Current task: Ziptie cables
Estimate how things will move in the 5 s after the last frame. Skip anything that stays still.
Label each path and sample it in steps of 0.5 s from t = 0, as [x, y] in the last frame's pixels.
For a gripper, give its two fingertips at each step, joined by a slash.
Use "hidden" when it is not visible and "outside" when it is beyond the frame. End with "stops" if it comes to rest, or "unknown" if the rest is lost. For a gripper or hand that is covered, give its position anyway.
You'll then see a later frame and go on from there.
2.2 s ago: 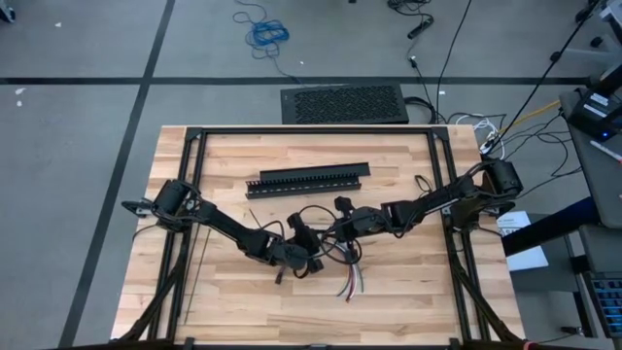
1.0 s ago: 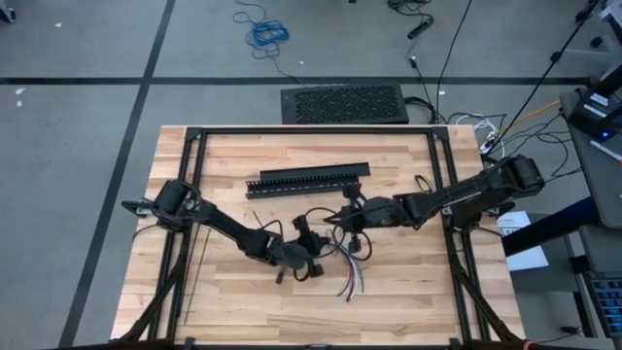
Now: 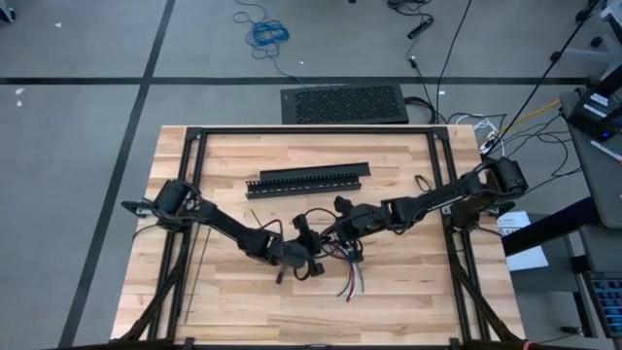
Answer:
robot's left gripper: [331, 239]/[331, 239] [332, 240]/[332, 242] [333, 246]/[334, 250] stops
robot's right gripper: [325, 241]/[324, 235] [326, 236]/[326, 236] [330, 245]/[330, 245] [332, 249]/[332, 249] [333, 249]/[333, 249] [332, 232]/[332, 231] [337, 251]/[332, 241] [336, 251]/[333, 246] [336, 256]/[334, 252] [333, 249]/[333, 248] [331, 245]/[331, 245]

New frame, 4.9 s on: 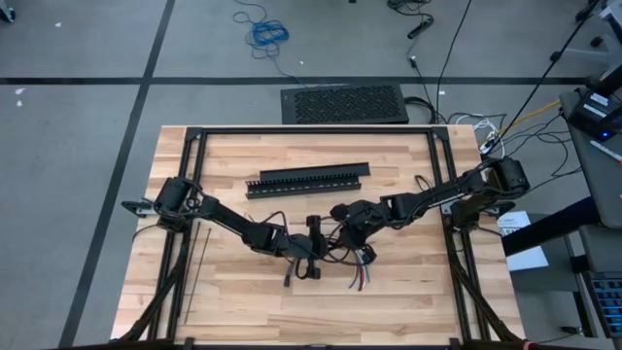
black zip tie: [271, 241] [270, 242] [270, 242] [270, 242] [270, 242] [270, 243] [270, 244] [270, 244] [270, 244] [271, 245] [273, 268]
robot's left gripper: [337, 247]/[337, 249] [337, 247]/[337, 247] [337, 245]/[337, 245] [339, 242]/[339, 242] [341, 241]/[341, 241] [341, 240]/[341, 240] [341, 240]/[341, 250] [341, 234]/[342, 244] [343, 240]/[343, 248] stops
robot's right gripper: [332, 245]/[332, 245] [329, 234]/[329, 234] [343, 234]/[342, 232] [340, 244]/[336, 236] [336, 240]/[336, 239] [337, 238]/[337, 238] [338, 240]/[338, 240] [342, 246]/[342, 246] [342, 246]/[342, 246] [341, 242]/[341, 242] [337, 230]/[337, 230]

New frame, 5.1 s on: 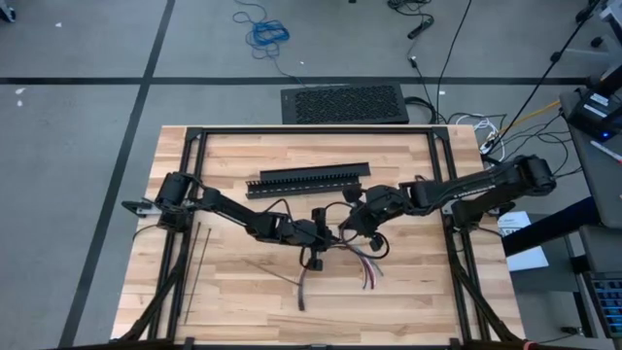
multicolored cable bundle: [339, 262] [343, 266] [347, 269] [348, 272] [349, 273] [350, 274] [350, 274] [350, 275] [351, 276] [351, 269] [351, 256]
black zip tie: [273, 273] [287, 288] [296, 304] [294, 309] [293, 312] [293, 315] [293, 316] [298, 322] [303, 327] [307, 316] [310, 296]
black zip tie: [342, 236] [342, 229] [341, 222] [344, 224] [345, 230] [346, 237] [346, 239] [346, 238] [347, 237] [343, 228] [337, 214]
robot's left gripper: [340, 244]/[339, 244] [342, 248]/[342, 248] [340, 255]/[340, 255] [341, 253]/[341, 254] [343, 257]/[343, 257] [344, 256]/[344, 257] [344, 256]/[344, 257] [345, 259]/[345, 259] [345, 264]/[344, 265] [344, 259]/[344, 260] [333, 229]/[334, 240]
robot's right gripper: [338, 226]/[338, 226] [339, 208]/[339, 208] [338, 174]/[338, 174] [365, 197]/[365, 195] [353, 241]/[351, 232] [345, 258]/[341, 249] [344, 256]/[343, 255] [341, 246]/[341, 246] [336, 241]/[336, 241] [334, 230]/[334, 230] [358, 197]/[359, 189]

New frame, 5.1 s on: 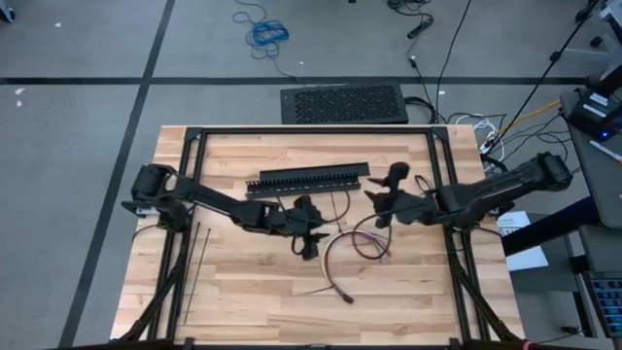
multicolored cable bundle: [351, 254] [351, 254] [351, 254] [350, 254] [350, 255] [349, 256] [336, 247] [328, 241] stops
black zip tie: [311, 292] [311, 292] [311, 292] [305, 289] [299, 286] [294, 284] [284, 241] [278, 215] [278, 215] [278, 215] [283, 216]
black zip tie: [335, 211] [336, 211] [336, 211] [337, 211] [337, 211] [337, 211] [351, 204] [359, 200] [359, 200] [359, 200] [360, 206]
robot's left gripper: [328, 225]/[330, 236] [312, 256]/[318, 265] [317, 288]/[323, 292] [315, 282]/[323, 289] [300, 271]/[307, 280] [285, 308]/[292, 316] [291, 304]/[300, 309] [281, 263]/[288, 270] [278, 239]/[289, 248] [280, 235]/[290, 244] [285, 246]/[286, 247]
robot's right gripper: [365, 191]/[367, 180] [370, 237]/[368, 223] [368, 234]/[367, 221] [379, 253]/[374, 239] [371, 294]/[363, 285] [336, 306]/[333, 303] [284, 244]/[283, 242] [330, 239]/[328, 232] [382, 233]/[381, 225] [392, 242]/[392, 234] [371, 229]/[372, 223]

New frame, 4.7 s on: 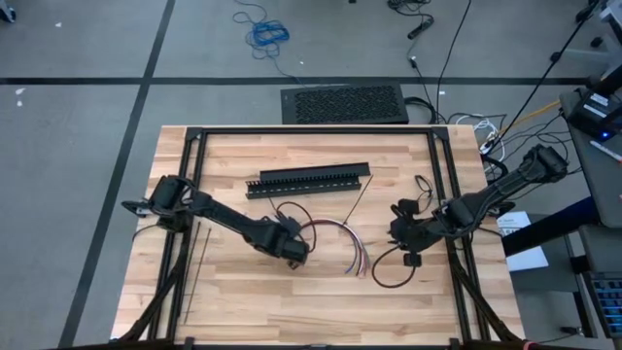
multicolored cable bundle: [328, 241] [332, 248] [333, 247] [336, 247] [333, 231] [325, 211] [315, 190] [310, 177] [310, 179] stops
black zip tie: [278, 215] [287, 216] [292, 216] [301, 214] [292, 195] [281, 177] [271, 159] [266, 149] [266, 158] [264, 171] [264, 172]
black zip tie: [359, 200] [361, 210] [372, 211] [366, 219] [364, 192] [351, 172] [334, 157] [324, 148] [324, 150] [323, 153] [327, 158]
robot's left gripper: [282, 239]/[287, 246] [287, 250]/[287, 251] [287, 245]/[288, 246] [300, 246]/[301, 248] [283, 236]/[284, 237] [271, 197]/[272, 198] [259, 188]/[259, 189] [256, 182]/[257, 183] [257, 186]/[257, 186] [256, 194]/[256, 195] [251, 196]/[251, 197]
robot's right gripper: [389, 242]/[388, 234] [367, 240]/[369, 231] [355, 254]/[358, 240] [352, 246]/[355, 238] [356, 232]/[356, 231] [350, 184]/[350, 184] [335, 177]/[335, 177] [336, 171]/[336, 171] [334, 176]/[334, 176] [333, 182]/[333, 182] [339, 185]/[337, 178]

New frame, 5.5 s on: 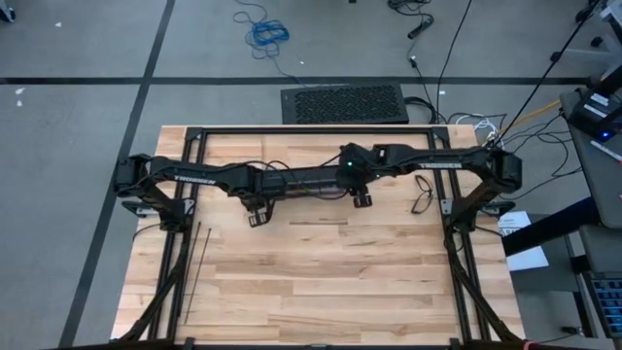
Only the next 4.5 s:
multicolored cable bundle: [308, 185] [309, 193] [311, 202] [311, 205] [310, 208] [310, 210] [309, 209] [307, 206] stops
black zip tie: [264, 173] [265, 173] [265, 172] [261, 174] [257, 178] [258, 181] [259, 180] [259, 168] [256, 167] [253, 168]
black zip tie: [330, 162] [327, 173] [324, 184] [323, 187] [323, 189] [323, 190] [322, 189] [317, 189] [312, 189] [315, 193]
black slotted cable duct: [303, 188] [305, 196] [306, 204] [306, 208] [306, 210] [306, 210] [306, 209] stops
robot's left gripper: [256, 198]/[256, 201] [258, 206]/[259, 209] [259, 206]/[259, 211] [255, 201]/[257, 213] [256, 200]/[259, 216] [256, 205]/[260, 221] [250, 217]/[253, 232] [236, 196]/[242, 209] [234, 194]/[240, 206] [241, 200]/[248, 211]
robot's right gripper: [344, 189]/[342, 179] [350, 215]/[347, 206] [348, 225]/[345, 216] [349, 228]/[346, 218] [351, 232]/[348, 222] [350, 230]/[347, 221] [349, 230]/[346, 220] [350, 232]/[346, 222] [352, 237]/[349, 227] [352, 237]/[349, 228]

